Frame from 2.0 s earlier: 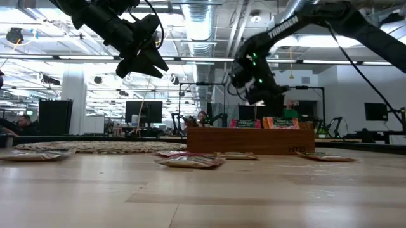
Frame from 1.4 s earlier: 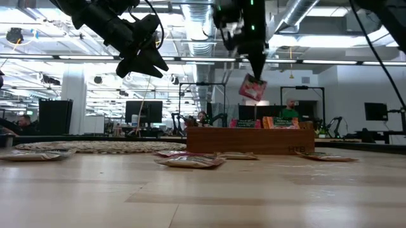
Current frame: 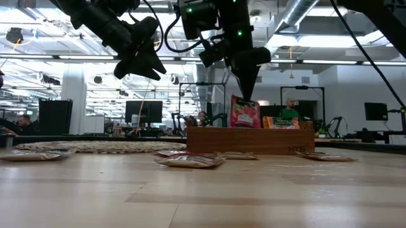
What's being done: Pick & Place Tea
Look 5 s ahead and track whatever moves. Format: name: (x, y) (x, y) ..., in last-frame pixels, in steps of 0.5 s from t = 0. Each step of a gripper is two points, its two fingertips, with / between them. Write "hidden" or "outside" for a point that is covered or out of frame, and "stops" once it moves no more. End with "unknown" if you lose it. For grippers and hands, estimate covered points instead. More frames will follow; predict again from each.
pink tea packet: (245, 114) (247, 122) (247, 123) (246, 135) stops
robot's left gripper: (161, 79)/(166, 73) (161, 80)/(165, 74) (161, 80)/(165, 74) (162, 78)/(166, 73) (178, 86)/(180, 81) (202, 86)/(206, 82) (203, 113)/(208, 112) (202, 128)/(208, 127) (196, 136)/(202, 135) (198, 138)/(204, 137) (198, 143)/(203, 143)
robot's right gripper: (248, 100)/(248, 100) (250, 109)/(250, 109) (251, 110)/(250, 109) (248, 99)/(246, 97) (260, 59)/(261, 58) (275, 58)/(278, 60) (280, 50)/(282, 54) (284, 40)/(285, 46) stops

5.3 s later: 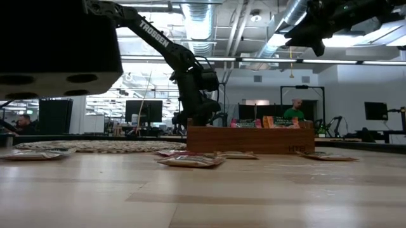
robot's left gripper: (199, 143)/(202, 143) (200, 141)/(203, 140) (200, 146)/(203, 144) (197, 148)/(201, 146) (197, 148)/(199, 147) (196, 146)/(196, 146) (197, 139)/(198, 139) (200, 139)/(201, 139) (196, 139)/(203, 139) (194, 143)/(202, 143) (190, 148)/(198, 147)

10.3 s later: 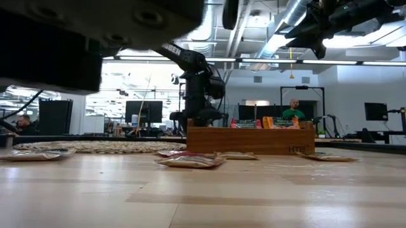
robot's left gripper: (190, 144)/(193, 144) (191, 144)/(195, 144) (192, 146)/(197, 146) (190, 146)/(195, 146) (187, 145)/(192, 145) (184, 144)/(189, 145) (183, 140)/(188, 140) (181, 146)/(186, 147) (181, 147)/(186, 148) (185, 148)/(185, 148) (187, 132)/(187, 132)

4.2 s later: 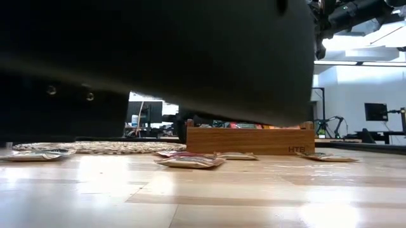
pink tea packet: hidden hidden (190, 130) (207, 100) (225, 70) (234, 55) (237, 51) (240, 46) (243, 46) (245, 47) (248, 55)
robot's left gripper: (182, 147)/(184, 148) (185, 145)/(185, 145) (190, 124)/(190, 124) (203, 95)/(203, 95) (224, 51)/(224, 51) (232, 41)/(232, 41) (237, 38)/(237, 38) (241, 36)/(241, 36) (246, 32)/(246, 32) (249, 30)/(249, 30) (249, 31)/(249, 30)
robot's right gripper: (285, 37)/(285, 44) (285, 37)/(285, 44) (285, 37)/(285, 44) (281, 39)/(281, 46) (258, 54)/(259, 65) (247, 42)/(248, 54) (248, 42)/(248, 55) (249, 38)/(248, 52) (248, 36)/(247, 49) (247, 40)/(247, 40) (249, 44)/(249, 44)

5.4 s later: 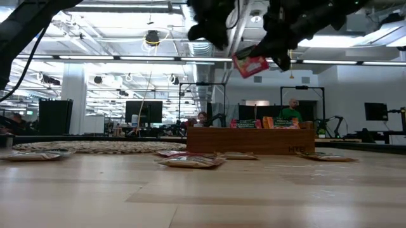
pink tea packet: (250, 62) (253, 85) (250, 101) (245, 119) (246, 131) (245, 132) stops
robot's left gripper: (225, 49)/(229, 45) (231, 56)/(236, 53) (229, 70)/(233, 67) (203, 60)/(206, 55) (188, 59)/(190, 53) (188, 57)/(190, 51) (189, 55)/(190, 48) (188, 56)/(189, 50) (175, 74)/(176, 65) (165, 83)/(166, 74) (163, 97)/(166, 88)
robot's right gripper: (250, 57)/(250, 57) (253, 79)/(253, 79) (247, 99)/(247, 99) (245, 113)/(245, 113) (247, 119)/(247, 119) (246, 118)/(248, 120) (246, 119)/(251, 123) (246, 103)/(250, 107) (253, 71)/(256, 75) (299, 51)/(302, 55) (320, 45)/(321, 53)

